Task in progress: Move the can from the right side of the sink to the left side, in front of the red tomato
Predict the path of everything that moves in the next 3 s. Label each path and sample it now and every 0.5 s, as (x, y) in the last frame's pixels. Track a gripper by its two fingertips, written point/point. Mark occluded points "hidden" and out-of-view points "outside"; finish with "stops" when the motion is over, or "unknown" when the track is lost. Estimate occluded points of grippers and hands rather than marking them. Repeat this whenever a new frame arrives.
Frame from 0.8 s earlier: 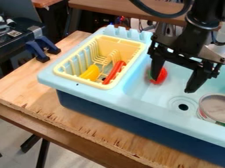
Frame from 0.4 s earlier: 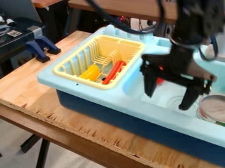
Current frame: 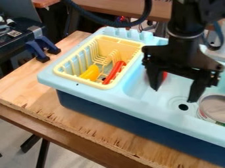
tin can with silver lid: (217, 112) (218, 112) (218, 112) (216, 112) (201, 108) (164, 97) (148, 93)
black robot gripper: (156, 90)/(190, 102) (197, 100)/(219, 111) (210, 108)/(224, 119) (208, 109)/(224, 121) (190, 100)/(218, 113) (153, 89)/(185, 100) (137, 86)/(167, 96)

